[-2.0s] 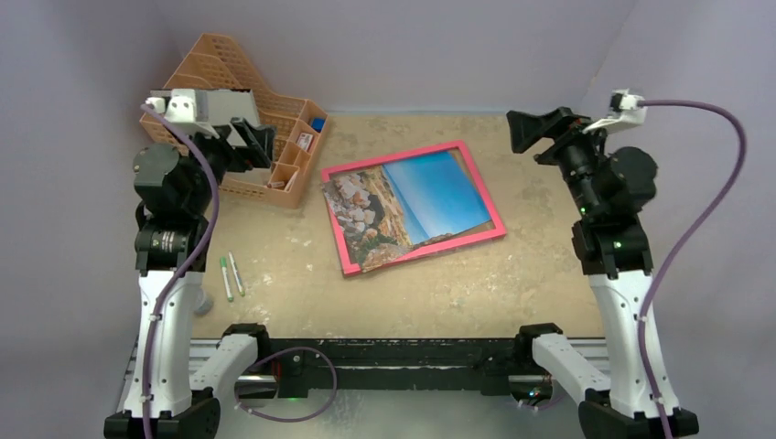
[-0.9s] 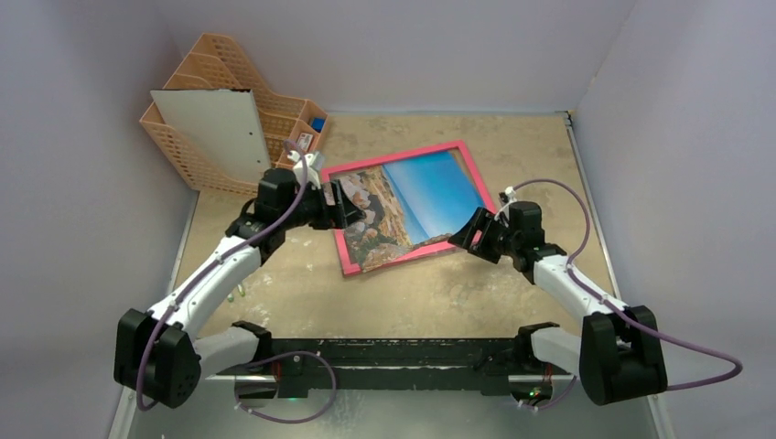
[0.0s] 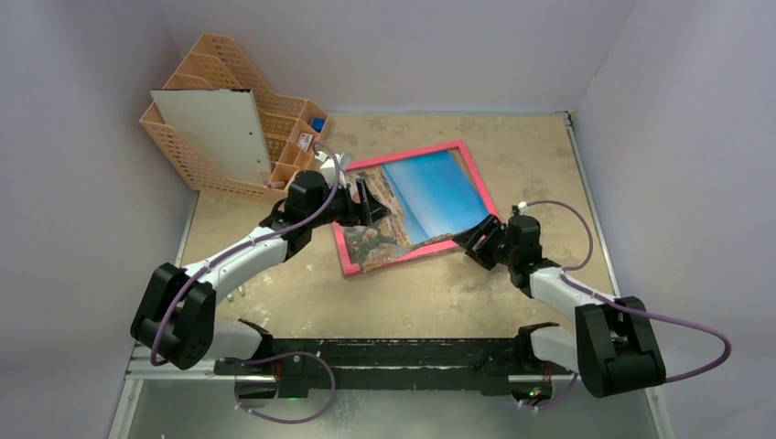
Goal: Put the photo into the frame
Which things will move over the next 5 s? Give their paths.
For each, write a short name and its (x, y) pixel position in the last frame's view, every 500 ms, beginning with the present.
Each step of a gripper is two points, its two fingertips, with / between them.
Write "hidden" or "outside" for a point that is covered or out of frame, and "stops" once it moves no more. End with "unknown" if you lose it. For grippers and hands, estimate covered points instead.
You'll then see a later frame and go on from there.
pink wooden picture frame: (409, 205) (408, 203) (407, 200) (405, 193) stops
robot's left gripper: (368, 210)/(389, 211) (345, 208)/(371, 204) (342, 214)/(367, 209) (345, 219)/(371, 215) (331, 225)/(358, 220) (336, 232)/(351, 228) (341, 243)/(352, 240) (347, 246)/(358, 242) (344, 249)/(363, 245) (349, 249)/(360, 246) (352, 248)/(362, 246)
robot's right gripper: (455, 238)/(466, 249) (457, 218)/(465, 226) (457, 212)/(463, 217) (473, 183)/(492, 198) (484, 178)/(506, 188) (480, 184)/(502, 192) (475, 191)/(495, 200) (463, 207)/(483, 216) (453, 219)/(471, 229) (454, 220)/(471, 229) (443, 227)/(453, 234)

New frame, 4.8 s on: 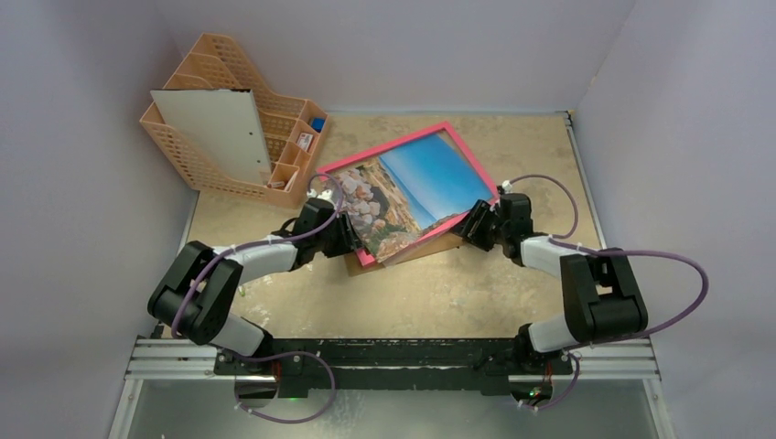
beach landscape photo: (407, 194) (408, 193) (408, 191) (408, 191) (404, 196) (401, 199) (401, 199) (401, 199) (405, 197) (415, 193) (418, 207)
brown backing board: (406, 206) (407, 205) (407, 204) (407, 203) (404, 209) (401, 212) (401, 212) (401, 212) (404, 212) (411, 212) (417, 224)
robot's left gripper: (351, 248)/(362, 245) (355, 250)/(363, 247) (356, 250)/(365, 247) (356, 250)/(369, 246) (356, 248)/(365, 245) (321, 247)/(341, 242) (345, 170)/(370, 171) (367, 140)/(387, 149) (366, 152)/(383, 160) (374, 154)/(378, 157) (369, 173)/(374, 176)
robot's right gripper: (451, 229)/(462, 236) (431, 228)/(437, 232) (433, 218)/(436, 221) (436, 216)/(443, 221) (445, 214)/(447, 216) (457, 201)/(464, 206) (454, 206)/(466, 213) (450, 217)/(462, 223) stops

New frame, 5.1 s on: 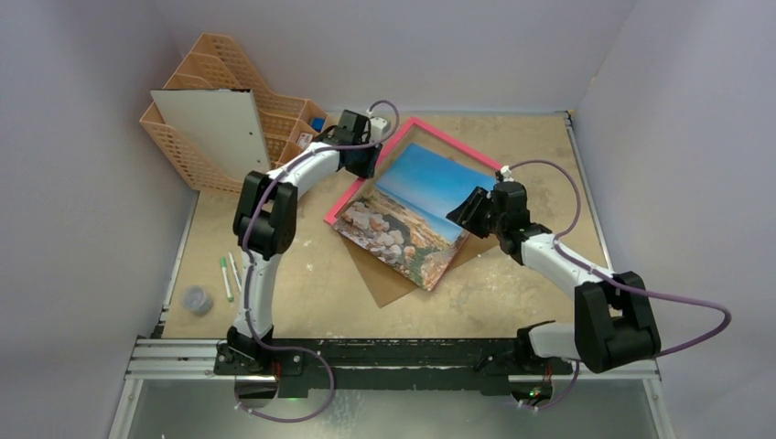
pink wooden picture frame: (418, 198) (407, 193) (405, 201) (412, 209) (417, 211) (421, 209) (422, 209) (427, 197) (434, 177) (438, 168) (439, 161)
beach landscape photo: (418, 212) (411, 212) (411, 224) (420, 245) (424, 253) stops
robot's left gripper: (367, 172)/(372, 174) (353, 163)/(359, 166) (347, 171)/(353, 174) (353, 173)/(360, 175) (356, 185)/(363, 186) (357, 187)/(364, 189) (358, 188)/(365, 190) (358, 182)/(365, 184) (356, 163)/(379, 170) (372, 174)/(382, 178) (378, 175)/(386, 179)
robot's right gripper: (449, 215)/(458, 221) (437, 202)/(453, 213) (425, 188)/(439, 201) (427, 182)/(442, 195) (423, 178)/(440, 191) (384, 159)/(400, 175) (365, 155)/(381, 169) (366, 147)/(370, 151) (366, 118)/(369, 121) stops

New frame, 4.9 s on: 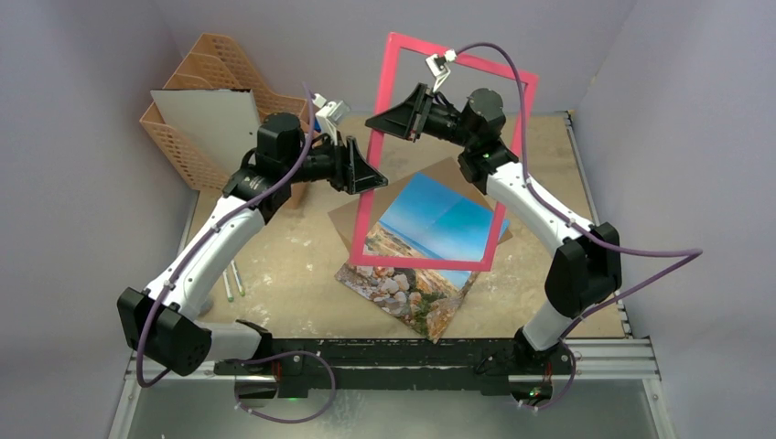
pink wooden picture frame: (441, 160) (426, 168) (398, 165) (408, 153) (418, 140) (438, 123) (424, 141) (418, 153) (406, 159) (408, 162) (419, 161)
robot's left gripper: (377, 174)/(387, 179) (377, 172)/(382, 174) (363, 144)/(370, 146) (361, 135)/(368, 137) (358, 130)/(382, 134) (348, 110)/(374, 109) (385, 157)/(406, 153) (405, 156)/(424, 156) (406, 162)/(412, 162) (380, 163)/(386, 163) (372, 167)/(379, 166)
robot's right gripper: (367, 121)/(369, 121) (368, 119)/(373, 121) (381, 89)/(398, 97) (366, 95)/(382, 105) (366, 99)/(370, 102) (407, 94)/(410, 95) (410, 121)/(410, 120) (413, 134)/(411, 133) (413, 143)/(410, 143) (417, 136)/(423, 137) (445, 140)/(461, 140)

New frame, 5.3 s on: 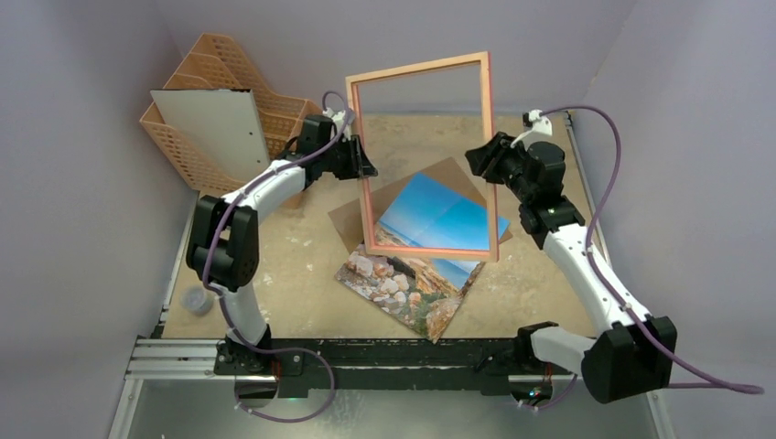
pink wooden picture frame: (424, 160) (446, 183) (466, 195) (475, 203) (479, 203) (481, 204) (481, 204) (477, 213) stops
robot's left gripper: (370, 173)/(377, 172) (391, 188)/(397, 186) (414, 196)/(420, 194) (423, 202)/(429, 199) (427, 200)/(433, 198) (429, 202)/(435, 199) (430, 202)/(436, 200) (426, 200)/(432, 198) (425, 203)/(436, 197) (403, 203)/(427, 199) (342, 204)/(366, 195)
robot's right gripper: (468, 153)/(481, 155) (496, 187)/(506, 192) (516, 197)/(530, 208) (524, 202)/(540, 218) (525, 199)/(546, 221) (538, 192)/(558, 217) (542, 186)/(563, 211) (516, 183)/(537, 200) (491, 173)/(513, 186) (464, 177)/(482, 188) (385, 208)/(401, 216)

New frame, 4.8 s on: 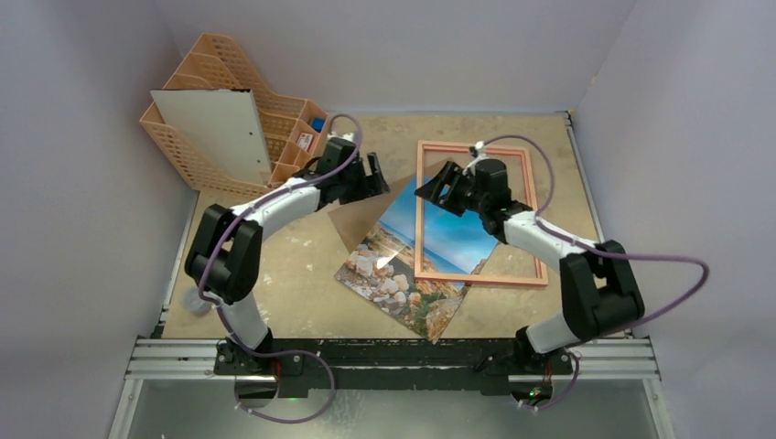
pink wooden picture frame: (478, 212) (478, 212) (491, 213) (504, 214) (517, 215) (528, 216) (531, 216) (535, 215) stops
robot's left gripper: (364, 196)/(389, 189) (355, 207)/(374, 201) (356, 212)/(373, 205) (356, 212)/(373, 206) (354, 212)/(372, 206) (346, 215)/(365, 208) (342, 215)/(361, 208) (342, 215)/(361, 208) (342, 216)/(363, 208) (343, 215)/(365, 207) (347, 211)/(367, 204)
robot's right gripper: (417, 192)/(432, 200) (375, 203)/(392, 210) (387, 197)/(407, 204) (421, 192)/(439, 202) (433, 193)/(452, 204) (441, 192)/(463, 205) (448, 180)/(471, 194) (451, 172)/(473, 186) (445, 161)/(467, 172) (449, 154)/(470, 167) (443, 155)/(458, 166)

